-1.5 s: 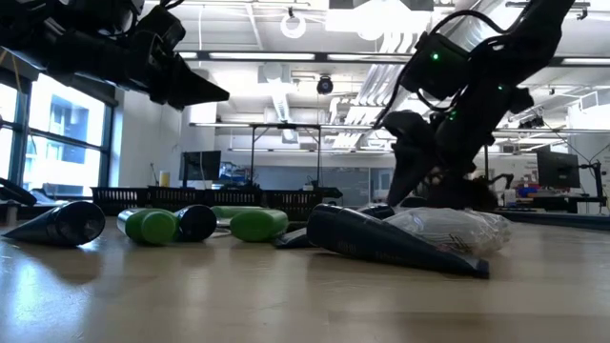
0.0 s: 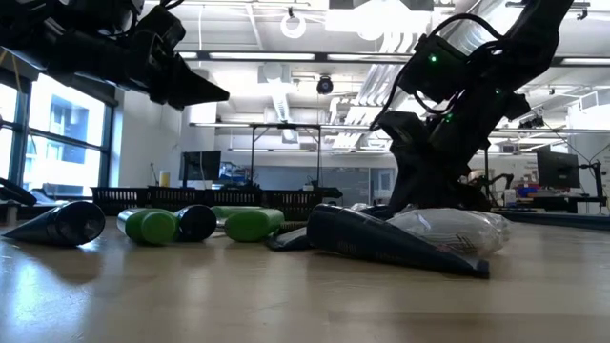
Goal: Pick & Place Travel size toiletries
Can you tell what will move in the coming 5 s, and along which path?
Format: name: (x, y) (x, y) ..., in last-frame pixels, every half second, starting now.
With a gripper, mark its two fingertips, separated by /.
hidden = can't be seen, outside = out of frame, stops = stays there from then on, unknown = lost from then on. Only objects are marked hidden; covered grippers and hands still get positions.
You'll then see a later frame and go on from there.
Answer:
clear plastic vanity pack: (367, 218) (364, 194) (360, 170) (350, 141) (339, 112) (335, 100) (333, 89) (330, 71) (323, 92) (317, 101) (317, 103)
dark blue tube: (333, 230) (324, 232) (315, 233) stops
clear plastic vanity pack: (447, 232) (455, 233) (463, 233) stops
robot's left gripper: (230, 97)/(230, 97) (230, 97)/(230, 97) (230, 97)/(230, 97) (230, 96)/(230, 96) (230, 96)/(230, 95) (230, 96)/(230, 96) (231, 99)/(233, 94) (237, 75)/(240, 63) (274, 94)/(280, 83) (298, 107)/(303, 95) (312, 115)/(318, 104)
robot's right gripper: (388, 217)/(394, 224) (387, 213)/(390, 216) (369, 150)/(369, 150) (363, 112)/(363, 113) (354, 86)/(354, 87) (353, 82)/(353, 82) (351, 73)/(351, 73) (350, 53)/(350, 53) (341, 72)/(341, 72) (338, 82)/(338, 82) (338, 83)/(338, 83)

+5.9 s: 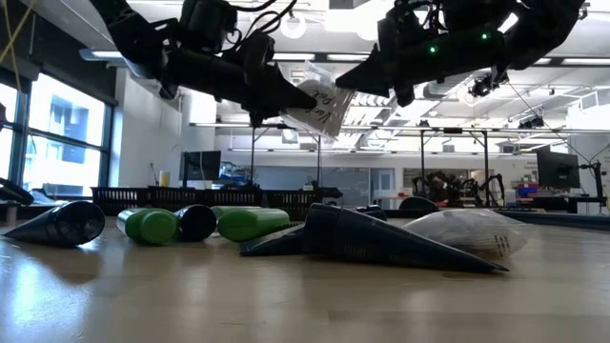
clear plastic vanity pack: (317, 103) (317, 106) (266, 112) (195, 126) (160, 131) (155, 139) (149, 147) (146, 160) (146, 181) (138, 188) (138, 188)
robot's left gripper: (315, 109)/(316, 107) (314, 110)/(315, 108) (257, 111)/(259, 111) (189, 120)/(192, 120) (152, 125)/(156, 126) (140, 133)/(144, 134) (144, 137)/(148, 138) (138, 156)/(142, 157) (132, 153)/(145, 158) (133, 143)/(149, 152) (152, 134)/(164, 139)
robot's right gripper: (337, 83)/(338, 83) (338, 58)/(346, 70) (358, 60)/(368, 70) (359, 66)/(368, 76) stops

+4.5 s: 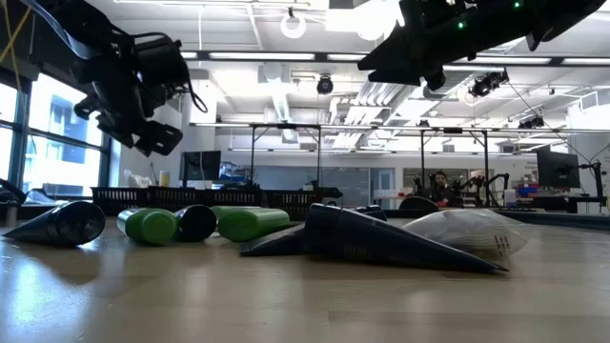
robot's left gripper: (133, 143)/(149, 152) (152, 134)/(164, 139) (166, 140)/(168, 141) (185, 139)/(185, 139) (223, 116)/(223, 116) (233, 107)/(233, 107) (233, 107)/(233, 107) (233, 107)/(233, 107) (232, 108)/(234, 107) (229, 109)/(237, 106) (231, 108)/(240, 103)

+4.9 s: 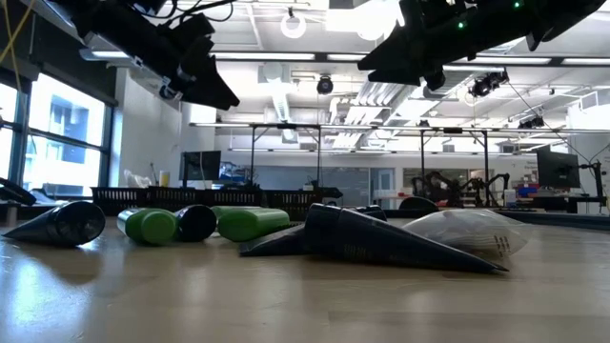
robot's left gripper: (230, 108)/(239, 105) (232, 108)/(241, 101) (239, 109)/(249, 101) (240, 115)/(249, 109) (243, 110)/(253, 102) (243, 110)/(254, 101) (263, 125)/(276, 117) (273, 157)/(290, 158) (265, 177)/(283, 179) (263, 185)/(281, 187) (261, 208)/(279, 212)
robot's right gripper: (359, 67)/(369, 77) (359, 67)/(369, 77) (360, 70)/(369, 79) (375, 73)/(376, 76) (416, 52)/(416, 52) (421, 70)/(421, 70) (438, 51)/(438, 51) (439, 59)/(439, 60) (440, 64)/(440, 64) stops

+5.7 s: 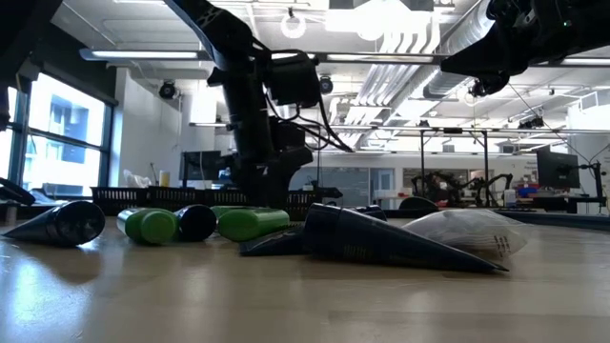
small green bottle: (241, 213) (241, 213) (241, 213) (241, 213) (241, 213) (242, 212) (255, 193) (269, 165) (272, 153) (252, 162) (244, 161)
robot's left gripper: (262, 212)/(279, 217) (260, 217)/(277, 222) (262, 220)/(279, 225) (266, 221)/(275, 223) (267, 221)/(275, 223) (268, 221)/(275, 223) (285, 191)/(291, 193) (297, 163)/(302, 165) (301, 148)/(306, 152) (275, 170)/(280, 175) (254, 159)/(260, 163)

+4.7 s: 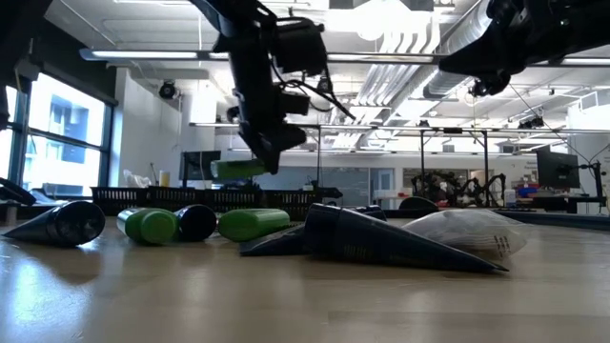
small green bottle: (239, 169) (248, 156) (246, 161) (244, 183) (242, 188) hidden hidden hidden hidden hidden hidden
robot's left gripper: (266, 166)/(271, 171) (272, 148)/(278, 151) (261, 154)/(268, 156) (261, 175)/(268, 177) (257, 179)/(264, 182) (255, 179)/(264, 183) (272, 168)/(274, 169) (287, 150)/(287, 150) (297, 145)/(297, 145) (258, 126)/(258, 126) (215, 133)/(215, 133)
robot's right gripper: (439, 65)/(439, 66) (439, 66)/(439, 66) (439, 66)/(439, 66) (439, 67)/(439, 67) (439, 67)/(439, 67) (439, 67)/(439, 67) (439, 67)/(439, 67) (439, 65)/(439, 65) (439, 67)/(438, 67) (438, 69)/(438, 69) (431, 82)/(431, 82)

